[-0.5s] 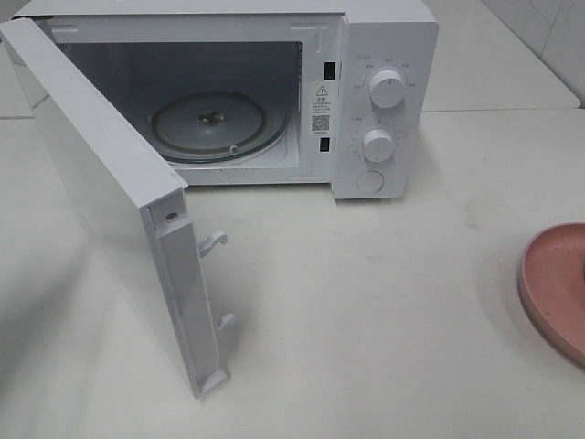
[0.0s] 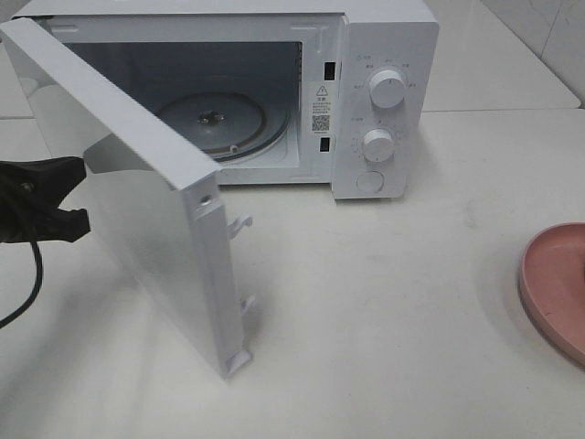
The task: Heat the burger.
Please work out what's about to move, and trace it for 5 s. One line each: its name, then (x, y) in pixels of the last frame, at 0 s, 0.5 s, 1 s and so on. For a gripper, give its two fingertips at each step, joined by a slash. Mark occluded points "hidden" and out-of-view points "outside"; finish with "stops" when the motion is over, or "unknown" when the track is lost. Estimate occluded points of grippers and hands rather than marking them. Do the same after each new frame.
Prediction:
white microwave door: (133, 187) (153, 161) (173, 135) (186, 115) stops
black robot gripper: (80, 162)/(84, 171) (135, 143)/(140, 149) (189, 124)/(195, 128) (240, 114)/(248, 116) (267, 134)/(276, 137) (297, 196)/(300, 202) (269, 272)/(261, 283) (128, 250)/(118, 264) (27, 218)/(16, 233) outside outside

